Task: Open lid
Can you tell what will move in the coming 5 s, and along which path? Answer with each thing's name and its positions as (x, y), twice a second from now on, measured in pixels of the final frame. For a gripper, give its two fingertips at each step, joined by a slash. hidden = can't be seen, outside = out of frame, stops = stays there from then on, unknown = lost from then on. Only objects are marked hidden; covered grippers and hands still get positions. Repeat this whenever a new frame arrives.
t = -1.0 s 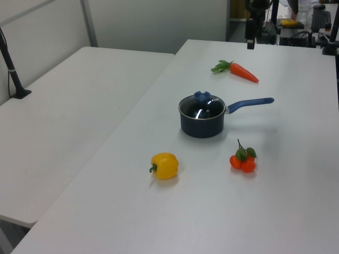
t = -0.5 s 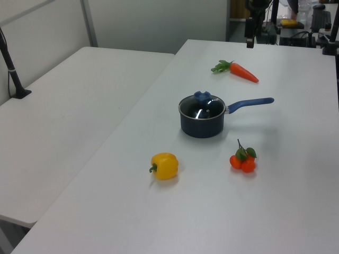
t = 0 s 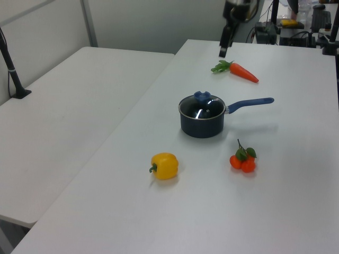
glass lid with blue knob: (202, 106) (202, 106) (202, 106) (202, 106) (202, 106) (202, 105) (207, 94) (224, 83) (242, 92) (251, 99) (249, 102)
gripper: (228, 47)/(222, 57) (210, 77)/(208, 89) (204, 88)/(202, 100) (204, 92)/(202, 103) (204, 92)/(202, 102) (204, 94)/(202, 102) (206, 84)/(204, 91) (233, 63)/(229, 70) (252, 77)/(247, 83) (255, 89)/(250, 95) (252, 91)/(248, 98)

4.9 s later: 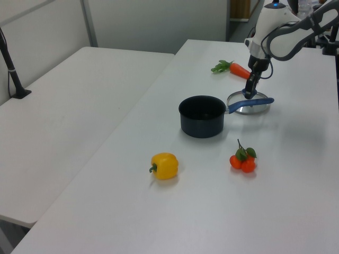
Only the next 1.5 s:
gripper: (252, 91)/(248, 97) (252, 81)/(245, 91) (250, 49)/(244, 59) (264, 33)/(260, 45)

